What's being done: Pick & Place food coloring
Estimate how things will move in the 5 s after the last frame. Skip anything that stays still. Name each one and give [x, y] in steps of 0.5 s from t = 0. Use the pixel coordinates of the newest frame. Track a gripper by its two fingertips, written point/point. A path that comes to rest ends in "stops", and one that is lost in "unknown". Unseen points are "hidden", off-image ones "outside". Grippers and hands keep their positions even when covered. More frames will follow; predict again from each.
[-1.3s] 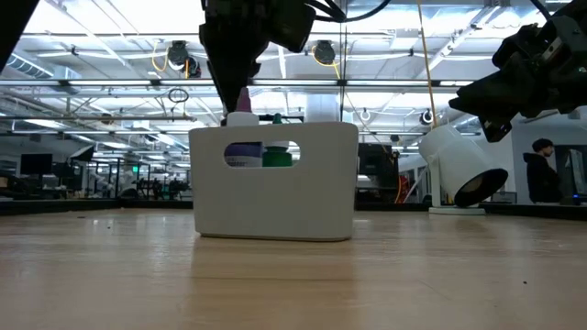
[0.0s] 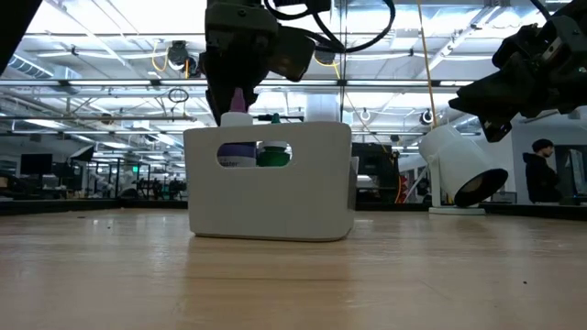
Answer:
robot's left gripper: [236, 152]/[237, 146] [229, 122]/[230, 101] outside [184, 31]/[179, 3] [155, 69]/[146, 42] [155, 95]/[147, 71] [156, 106]/[151, 82] stops

